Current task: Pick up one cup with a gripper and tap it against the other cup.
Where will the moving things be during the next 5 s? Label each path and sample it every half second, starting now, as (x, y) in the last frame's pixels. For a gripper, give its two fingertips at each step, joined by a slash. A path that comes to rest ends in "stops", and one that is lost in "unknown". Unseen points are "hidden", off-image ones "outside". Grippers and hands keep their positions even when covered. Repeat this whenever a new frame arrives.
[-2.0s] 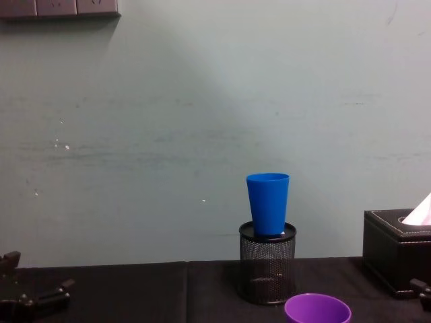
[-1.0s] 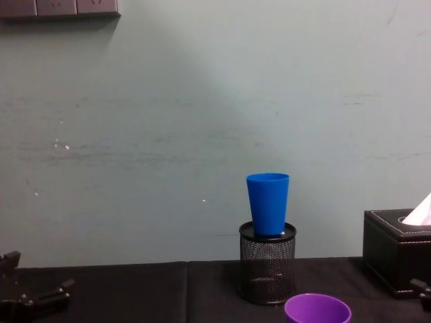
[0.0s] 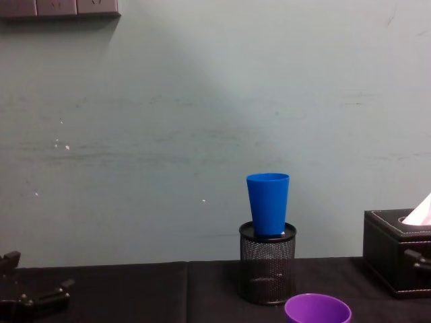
purple plastic cup: (318, 320) (318, 320) (318, 320) (318, 320) (318, 320) (318, 320) (319, 319) (319, 305) (317, 280) (315, 256) (313, 241)
robot's right gripper: (408, 256)/outside (401, 283)/outside outside/(410, 311) outside/(367, 318) outside/(335, 304) outside/(322, 298) outside/(319, 299) outside/(317, 300) (291, 307)/(318, 281) (285, 242)/(312, 222) (282, 212)/(310, 194)

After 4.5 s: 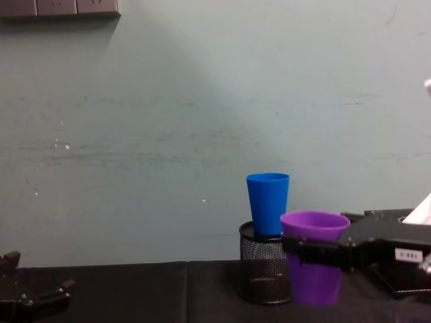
purple plastic cup: (315, 256) (313, 241) (312, 225) (312, 223) (312, 223) (312, 223) (312, 223) (312, 223) (311, 225) (305, 230) (293, 220)
robot's right gripper: (285, 242)/(312, 222) (282, 212)/(310, 194) (282, 208)/(309, 190) (282, 208)/(309, 191) (282, 209)/(309, 191) (282, 209)/(309, 191) (282, 209)/(309, 191) (282, 209)/(309, 191) (282, 209)/(309, 191) (277, 216)/(305, 201) (266, 206)/(294, 195)

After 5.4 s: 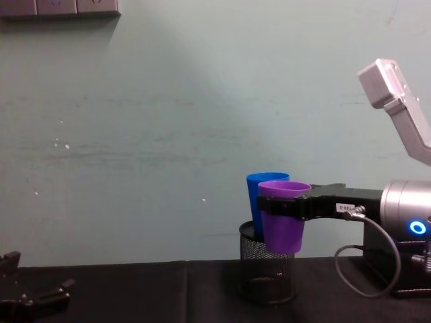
purple plastic cup: (284, 216) (278, 209) (274, 204) stops
robot's right gripper: (259, 201)/(286, 192) (251, 198)/(278, 189) (251, 188)/(277, 181) stops

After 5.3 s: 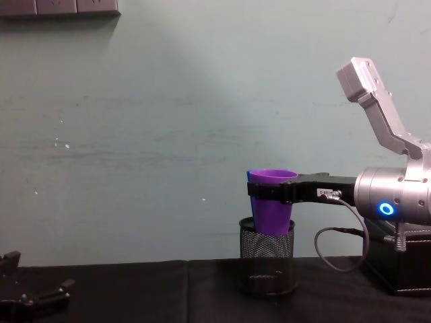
purple plastic cup: (273, 201) (273, 201) (273, 202) (275, 207) (280, 215) (296, 240) (310, 280) (309, 309) (308, 315) (307, 317) (306, 318)
robot's right gripper: (251, 188)/(277, 180) (250, 188)/(277, 180) (251, 188)/(277, 181) (250, 194)/(277, 186) (256, 201)/(282, 191) (269, 228)/(295, 213) (283, 271)/(309, 251) (281, 310)/(306, 286) (280, 317)/(305, 293) (278, 322)/(303, 298) outside/(303, 299)

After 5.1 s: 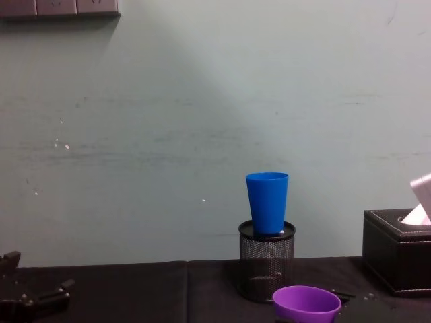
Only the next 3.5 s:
robot's right gripper: outside/(303, 299) outside/(303, 299) outside/(306, 297) (274, 321)/(307, 288) (300, 237)/(341, 216) (362, 259)/(412, 241) (363, 266)/(413, 246) (363, 266)/(414, 246)

